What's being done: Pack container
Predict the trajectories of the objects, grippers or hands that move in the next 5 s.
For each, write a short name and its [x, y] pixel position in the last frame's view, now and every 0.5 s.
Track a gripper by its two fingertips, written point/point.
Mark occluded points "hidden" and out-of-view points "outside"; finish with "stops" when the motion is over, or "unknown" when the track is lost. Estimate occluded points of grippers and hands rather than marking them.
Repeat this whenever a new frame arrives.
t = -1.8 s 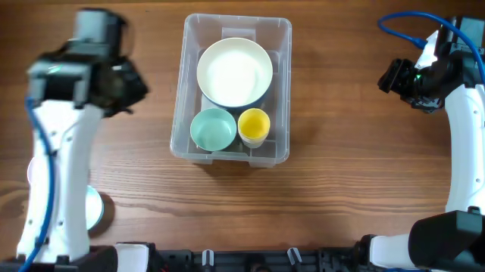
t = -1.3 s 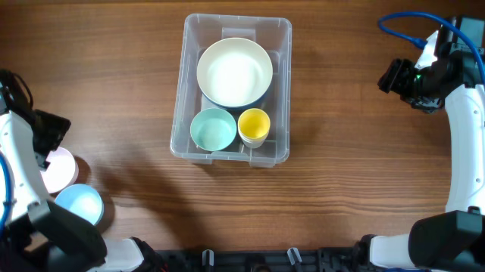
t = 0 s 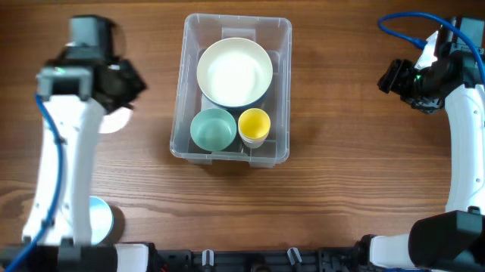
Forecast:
pale pink bowl: [110, 112] [203, 123] [213, 128] [213, 128] [213, 128] [213, 128] [213, 128] hidden hidden hidden hidden
light blue bowl: [89, 221] [86, 223] [89, 221] [89, 221] [89, 220] [94, 190] [128, 122] [204, 128] [212, 128] [216, 129] [219, 129]
robot's left gripper: [130, 92]/[130, 92] [225, 119]/[227, 119] [146, 116]/[170, 105] [67, 196]/[77, 155] [85, 213]/[95, 180] [100, 198]/[100, 197] [136, 101]/[136, 101] [228, 117]/[233, 116] [163, 88]/[172, 85] [151, 127]/[158, 123] [172, 139]/[179, 135]

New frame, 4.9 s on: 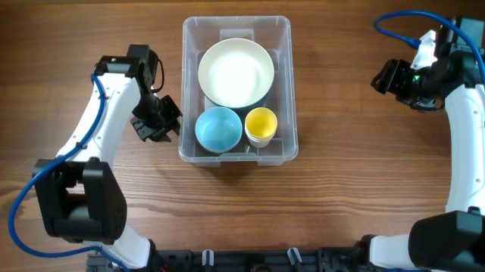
robot's left gripper: [171, 140]/[178, 135] [139, 117]/[145, 112] [112, 110]/[134, 93] [112, 110]/[134, 93] [114, 111]/[136, 94] [114, 111]/[136, 94] [114, 111]/[136, 94] [109, 115]/[141, 91] [112, 111]/[150, 94] [95, 124]/[140, 110] [114, 173]/[153, 158]
robot's right gripper: [374, 83]/[398, 95] [343, 71]/[363, 73] [240, 15]/outside [228, 2]/outside [221, 22]/[252, 11] [217, 17]/[248, 9] [251, 30]/[287, 28] [310, 54]/[349, 58] [365, 43]/[406, 55] [366, 98]/[410, 108] [358, 148]/[399, 157]

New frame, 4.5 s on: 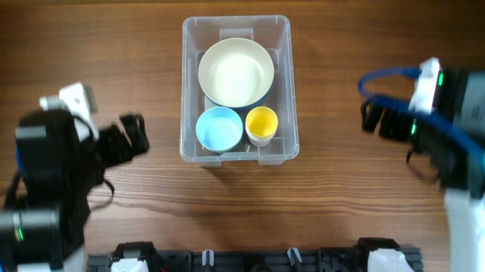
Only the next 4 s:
robot's left gripper: [96, 129]/[141, 116] [114, 173]/[153, 158] [115, 175]/[153, 159] [115, 175]/[153, 160] [115, 175]/[153, 160] [115, 175]/[153, 160] [109, 164]/[149, 151] [116, 142]/[158, 141] [125, 143]/[166, 146]
robot's right gripper: [365, 107]/[408, 117] [358, 148]/[399, 157] [358, 147]/[399, 157] [341, 152]/[385, 141] [325, 149]/[366, 136] stops

